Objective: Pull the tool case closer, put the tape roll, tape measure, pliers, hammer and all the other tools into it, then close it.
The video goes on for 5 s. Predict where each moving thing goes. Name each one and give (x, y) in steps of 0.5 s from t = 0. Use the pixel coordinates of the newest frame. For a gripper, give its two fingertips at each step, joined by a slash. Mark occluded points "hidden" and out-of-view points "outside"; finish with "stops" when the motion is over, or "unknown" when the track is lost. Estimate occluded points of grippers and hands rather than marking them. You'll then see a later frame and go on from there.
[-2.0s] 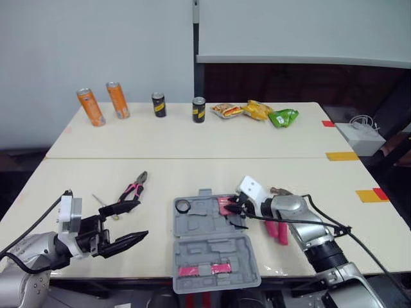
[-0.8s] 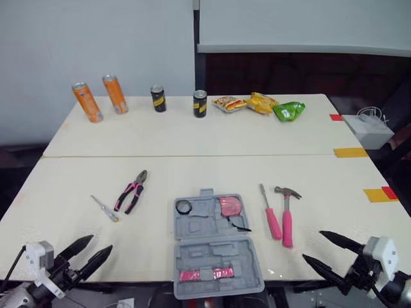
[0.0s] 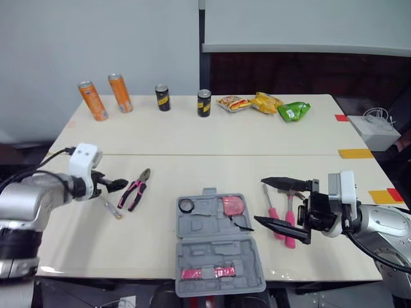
pink and black pliers: (136, 190) (136, 190) (140, 194) (144, 199) (143, 204) (141, 208) (166, 201) (180, 196) (189, 198) (198, 201) (206, 204)
left gripper: (124, 180)/(129, 183) (130, 187)/(147, 193) (138, 191)/(151, 195) (145, 195)/(156, 197) (146, 199)/(154, 204) (146, 200)/(151, 213) (174, 193)/(174, 209) (186, 188)/(186, 206) (186, 189)/(187, 211) (186, 189)/(189, 216) (181, 191)/(185, 221)
right gripper: (261, 180)/(254, 217) (261, 181)/(254, 217) (262, 182)/(254, 218) (263, 183)/(255, 219) (261, 186)/(252, 222) (245, 191)/(235, 226) (209, 189)/(202, 221) (200, 187)/(192, 214) (208, 191)/(202, 213) (216, 195)/(212, 212) (222, 199)/(220, 212)

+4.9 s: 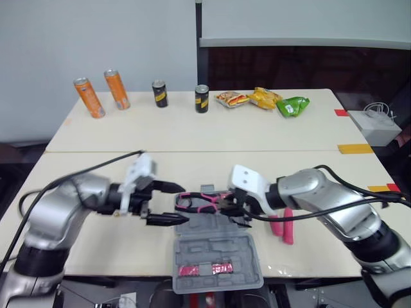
grey tool case: (215, 240) (215, 239) (215, 239) (212, 239) (209, 239) (209, 239) (209, 240) (208, 242) (207, 243) stops
pink and black pliers: (205, 203) (206, 208) (207, 214) (204, 218) (201, 219) (201, 219) (201, 221) (200, 223) (198, 224) stops
clear tester screwdriver: (107, 203) (107, 203) (107, 202) (106, 202) (106, 202) (106, 202) (106, 204) (107, 208) (104, 210) (101, 212) (95, 213)
pink tape measure: (231, 203) (230, 202) (230, 202) (227, 202) (225, 202) (225, 202) (225, 203) (223, 205) (221, 206) stops
black tape roll: (184, 203) (184, 202) (184, 202) (181, 202) (179, 202) (179, 202) (179, 204) (178, 207) (176, 209) (175, 208) (173, 206)
pink utility knife: (205, 269) (205, 268) (205, 267) (203, 267) (200, 268) (200, 268) (199, 268) (198, 268) (197, 269) (197, 270) (194, 272)
left gripper: (186, 190)/(190, 219) (162, 196)/(166, 227) (138, 202)/(142, 234) (123, 208)/(126, 240) (122, 211)/(126, 242) (124, 212)/(129, 243) (127, 213)/(132, 243) (128, 214)/(134, 243) (129, 215)/(135, 244) (130, 216)/(136, 244) (126, 217)/(137, 240)
right gripper: (222, 198)/(220, 211) (221, 204)/(219, 215) (221, 210)/(219, 218) (217, 215)/(216, 221) (204, 207)/(203, 222) (199, 207)/(198, 217) (198, 214)/(198, 217) (197, 219)/(197, 223) (195, 221)/(196, 224) (195, 219)/(196, 222) (227, 211)/(225, 217)

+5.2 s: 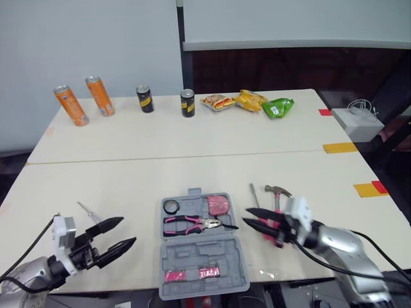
grey tool case: (202, 244) (202, 244) (203, 244) (204, 244) (203, 242) (202, 240) (202, 236) (202, 228) (202, 221) (202, 217) (202, 215)
pink and black pliers: (193, 225) (193, 225) (194, 225) (195, 224) (194, 222) (194, 220) (194, 218) (195, 211) (195, 205) (195, 201) (195, 200)
pink tape measure: (218, 205) (218, 205) (220, 205) (221, 205) (220, 203) (220, 202) (221, 200) (220, 194) (219, 189) (219, 186) (219, 185)
black tape roll: (171, 207) (171, 207) (173, 207) (175, 206) (174, 205) (174, 203) (175, 200) (175, 194) (176, 189) (176, 186) (177, 185)
pink utility knife: (192, 274) (192, 274) (193, 274) (194, 273) (194, 271) (193, 268) (192, 263) (192, 255) (193, 246) (193, 242) (193, 240)
left gripper: (124, 218)/(136, 238) (71, 246)/(91, 257) (92, 233)/(109, 249) (117, 223)/(128, 241) (148, 230)/(150, 238) (163, 237)/(162, 239) (169, 231)/(166, 234) (170, 224)/(167, 227) (171, 217)/(167, 220) (171, 213)/(168, 217) (172, 212)/(168, 215)
right gripper: (245, 209)/(242, 218) (331, 234)/(311, 255) (306, 217)/(290, 241) (278, 206)/(268, 229) (251, 218)/(250, 227) (241, 226)/(241, 228) (235, 227)/(235, 229) (233, 220)/(233, 222) (231, 213)/(232, 215) (230, 209)/(231, 211) (230, 208)/(231, 211)

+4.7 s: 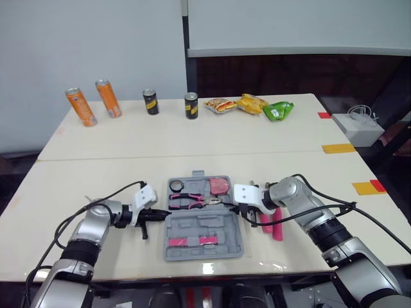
pink tape measure: (219, 185) (220, 185) (220, 184) (222, 184) (225, 187) (225, 187) (226, 189) (226, 189) (224, 188) (226, 186) (228, 186)
black tape roll: (177, 185) (177, 185) (178, 184) (179, 184) (180, 185) (180, 185) (182, 186) (182, 187) (180, 185) (182, 184) (185, 183)
left gripper: (171, 212)/(168, 216) (172, 211)/(168, 215) (173, 210)/(170, 214) (173, 210)/(170, 213) (158, 209)/(161, 213) (114, 211)/(131, 225) (83, 238)/(102, 250) (81, 213)/(105, 214) (82, 206)/(103, 201) (88, 210)/(104, 203) (98, 210)/(106, 206)
right gripper: (230, 209)/(231, 211) (230, 208)/(231, 210) (231, 207)/(232, 209) (234, 208)/(235, 210) (253, 211)/(250, 218) (296, 205)/(282, 230) (326, 223)/(307, 245) (282, 190)/(270, 223) (256, 180)/(254, 216) (248, 178)/(248, 215) (247, 179)/(247, 217)

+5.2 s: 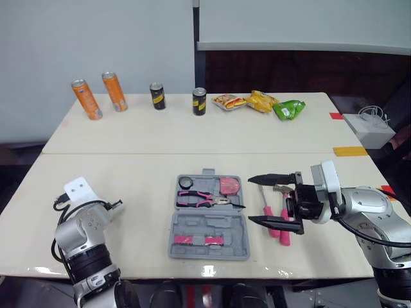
clear tester screwdriver: (104, 208) (99, 213) (123, 235) (135, 242) (136, 241) (136, 241) (136, 242) (146, 224) (170, 214) (199, 216) (204, 218)
left gripper: (101, 209)/(106, 207) (108, 207)/(110, 209) (123, 233)/(124, 239) (132, 239)/(132, 247) (121, 232)/(123, 250) (135, 232)/(138, 250) (139, 238)/(140, 246) (150, 222)/(151, 227) (174, 211)/(174, 216) (201, 215)/(200, 219) (206, 218)/(205, 221)
right gripper: (247, 180)/(248, 218) (250, 191)/(251, 230) (250, 205)/(251, 248) (249, 207)/(250, 252) (249, 208)/(249, 252) (247, 209)/(247, 255) (248, 210)/(248, 256) (252, 210)/(251, 255) (264, 209)/(261, 252) (281, 208)/(275, 248) (284, 210)/(277, 251)

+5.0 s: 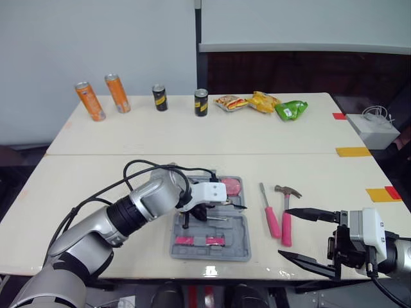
grey tool case: (210, 217) (211, 216) (213, 216) (213, 210) (215, 210) (214, 210) (214, 210) (212, 210) (209, 210) stops
pink and black pliers: (205, 201) (206, 200) (207, 200) (208, 193) (210, 194) (209, 194) (209, 194) (208, 194) (205, 194) stops
black tape roll: hidden (189, 184) (191, 184) (192, 176) (195, 176) (194, 177) (193, 177) (191, 177) (188, 178) stops
pink utility knife: (200, 241) (202, 241) (203, 240) (202, 232) (204, 232) (203, 232) (203, 232) (201, 233) (199, 234) stops
left gripper: (206, 218)/(205, 221) (207, 218)/(205, 222) (210, 217)/(209, 221) (202, 202)/(202, 215) (195, 196)/(197, 209) (197, 194)/(198, 203) (200, 191)/(199, 197) (180, 197)/(184, 205) (128, 216)/(145, 232) (127, 215)/(143, 233) (171, 185)/(181, 214)
right gripper: (284, 210)/(277, 251) (283, 213)/(276, 253) (283, 214)/(276, 254) (284, 216)/(277, 256) (283, 213)/(274, 252) (283, 207)/(271, 243) (284, 201)/(269, 233) (293, 206)/(275, 234) (316, 229)/(295, 249) (328, 224)/(306, 241) (322, 185)/(292, 190)

